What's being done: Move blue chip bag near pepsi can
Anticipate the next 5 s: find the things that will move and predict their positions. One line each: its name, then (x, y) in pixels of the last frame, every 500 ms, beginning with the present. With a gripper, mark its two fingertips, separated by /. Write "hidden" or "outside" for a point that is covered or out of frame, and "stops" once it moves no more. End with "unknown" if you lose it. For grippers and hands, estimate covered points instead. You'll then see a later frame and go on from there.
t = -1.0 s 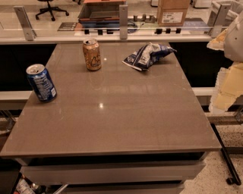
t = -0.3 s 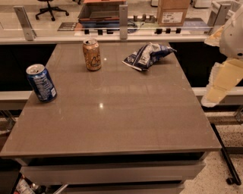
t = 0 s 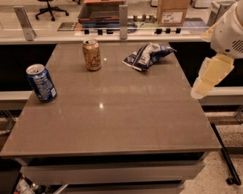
blue chip bag: (148, 56) (148, 56) (148, 56) (148, 56) (148, 56) (148, 56) (148, 56) (148, 56) (148, 56) (147, 54) (146, 52)
robot gripper with yellow fingers: (195, 97)/(202, 37) (176, 86)/(193, 33) (164, 78)/(184, 32) (154, 71)/(174, 33) (148, 66)/(168, 33) (145, 63)/(165, 33) (141, 60)/(162, 33) (141, 61)/(161, 36) (141, 61)/(159, 39) (145, 59)/(155, 44) (147, 56)/(152, 48)

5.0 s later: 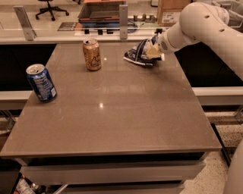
blue chip bag: (146, 52) (145, 52) (145, 52) (145, 47) (148, 43) (145, 52) (132, 69) (115, 87) (93, 104) (78, 109) (73, 106)
robot gripper with yellow fingers: (147, 56)/(152, 48) (147, 55)/(151, 49) (147, 54)/(150, 50) (150, 49)/(152, 45) (156, 45)/(158, 41) (154, 53)/(156, 49) (142, 70)/(144, 65) (125, 86)/(127, 81) (104, 101)/(106, 96) (87, 104)/(89, 99) (80, 102)/(83, 97)

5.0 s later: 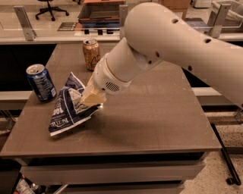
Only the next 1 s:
blue chip bag: (73, 106) (73, 108) (77, 111)
robot gripper with yellow fingers: (80, 102)/(83, 97) (80, 105)/(82, 96) (80, 112)/(80, 94)

